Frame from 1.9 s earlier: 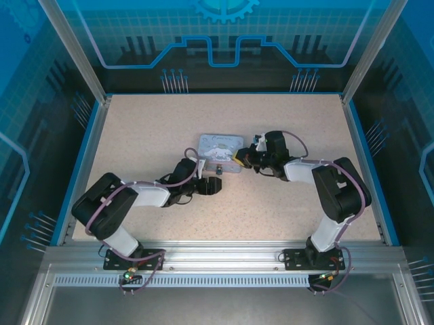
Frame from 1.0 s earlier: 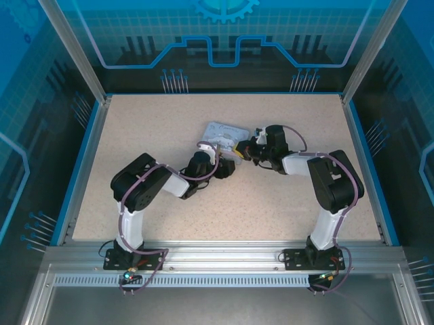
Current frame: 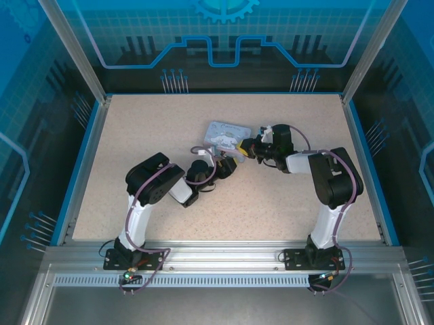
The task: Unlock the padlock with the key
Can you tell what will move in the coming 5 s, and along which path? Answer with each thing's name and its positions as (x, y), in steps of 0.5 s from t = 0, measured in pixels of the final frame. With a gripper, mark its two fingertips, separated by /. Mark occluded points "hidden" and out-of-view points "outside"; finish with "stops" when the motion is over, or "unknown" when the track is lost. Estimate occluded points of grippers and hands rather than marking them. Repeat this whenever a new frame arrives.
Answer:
small silver keys: hidden hidden hidden hidden hidden hidden hidden (233, 169) (231, 170) (231, 165) (228, 160)
robot's left gripper: (229, 162)/(236, 161) (227, 160)/(234, 158) (224, 160)/(230, 158) (224, 160)/(229, 158) (224, 161)/(228, 160) (226, 161)/(227, 161) (224, 161)/(225, 160) (223, 159)/(224, 158) stops
robot's right gripper: (238, 147)/(238, 147) (238, 147)/(238, 147) (238, 147)/(238, 147) (238, 147)/(238, 147) (238, 147)/(238, 147) (238, 146)/(238, 146) (248, 164)/(248, 164) (236, 169)/(236, 169) (233, 170)/(233, 170) (233, 164)/(233, 164) (230, 161)/(230, 161)

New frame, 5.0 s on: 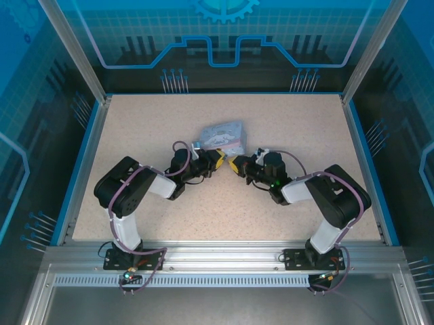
small silver keys: (228, 160) (229, 160) (229, 161) (228, 160) (225, 159) (224, 159) (222, 159) (220, 157) (220, 156) (222, 159) (224, 162)
robot's right gripper: (230, 161)/(230, 161) (231, 161)/(231, 161) (231, 162)/(231, 162) (230, 161)/(230, 161) (228, 160)/(228, 160) (226, 160)/(226, 160) (225, 160)/(225, 160) (222, 158)/(222, 158) (222, 151)/(225, 160) (228, 147)/(238, 149) (226, 168)/(234, 163)

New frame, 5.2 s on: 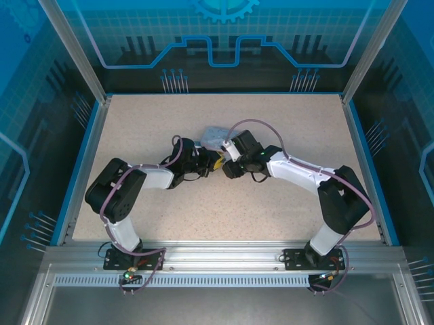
small silver keys: (224, 163) hidden hidden hidden (226, 171) (221, 170) (219, 170) (219, 170) (219, 170) (219, 169) (223, 171)
robot's left gripper: (222, 160)/(222, 159) (223, 160)/(223, 159) (221, 160)/(222, 159) (222, 158)/(223, 156) (218, 172)/(222, 164) (208, 172)/(218, 159) (191, 143)/(203, 129) (185, 143)/(198, 130) (184, 141)/(197, 127) (184, 140)/(197, 126) (187, 147)/(206, 139)
robot's right gripper: (227, 170)/(234, 165) (223, 166)/(229, 161) (226, 164)/(226, 164) (222, 164)/(230, 161) (225, 165)/(234, 165) (228, 150)/(236, 152) (222, 164)/(230, 165) (219, 163)/(226, 164) (219, 164)/(224, 164) (221, 164)/(223, 164) (225, 165)/(226, 165)

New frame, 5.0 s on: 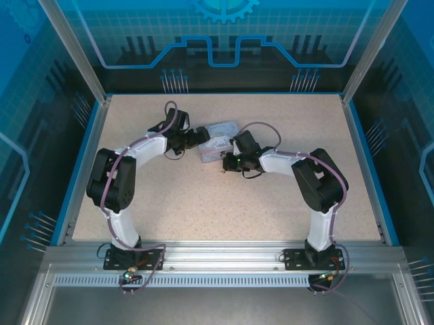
light blue tin box: (218, 142) (219, 142) (220, 142) (221, 142) (222, 142) (222, 142) (222, 141) (225, 140) (237, 130) (239, 132) (241, 137)
small blue padlock: (225, 163) (226, 162) (226, 162) (227, 161) (228, 161) (232, 157) (236, 152) (241, 148) (251, 141) (253, 143) (254, 147)
small silver keys: (223, 171) (222, 170) (222, 169) (221, 169) (221, 168) (226, 164) (232, 159) (238, 155) (249, 148) (250, 150) (252, 155)
robot's left gripper: (187, 147)/(206, 139) (187, 154)/(206, 145) (189, 156)/(208, 146) (193, 159)/(211, 149) (197, 160)/(214, 150) (199, 161)/(215, 151) (202, 161)/(217, 152) (203, 161)/(218, 152) (201, 166)/(216, 157) (200, 166)/(217, 157) (214, 150)/(233, 143)
robot's right gripper: (225, 165)/(226, 165) (223, 165)/(224, 166) (223, 164)/(224, 164) (226, 165)/(226, 165) (226, 163)/(226, 163) (230, 159)/(230, 160) (236, 153)/(236, 154) (242, 150)/(242, 150) (250, 144)/(250, 144) (252, 146)/(252, 146) (253, 152)/(253, 152)

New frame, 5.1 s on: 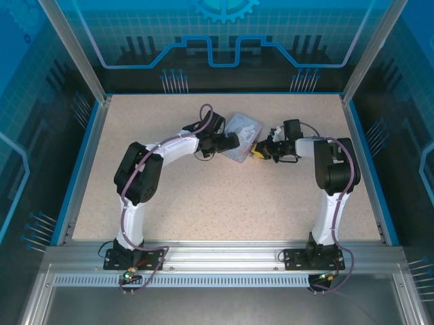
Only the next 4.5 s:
small blue padlock: (254, 148) (258, 149) (259, 149) (263, 150) (267, 150) (274, 147) (271, 152) stops
small silver keys: (252, 156) (256, 157) (256, 157) (259, 156) (261, 155) (270, 152) (271, 159) stops
robot's left gripper: (215, 152)/(234, 145) (216, 146)/(237, 145) (218, 146)/(237, 145) (221, 145)/(239, 144) (222, 145)/(240, 144) (220, 145)/(241, 144) (210, 151)/(232, 150) (170, 141)/(194, 136) (129, 161)/(154, 157) (137, 154)/(160, 152)
robot's right gripper: (253, 152)/(253, 152) (259, 152)/(259, 153) (258, 152)/(259, 152) (261, 148)/(261, 148) (263, 149)/(263, 149) (274, 146)/(274, 146) (275, 152)/(282, 164) (296, 136)/(314, 150) (292, 154)/(316, 157) (285, 154)/(308, 153)

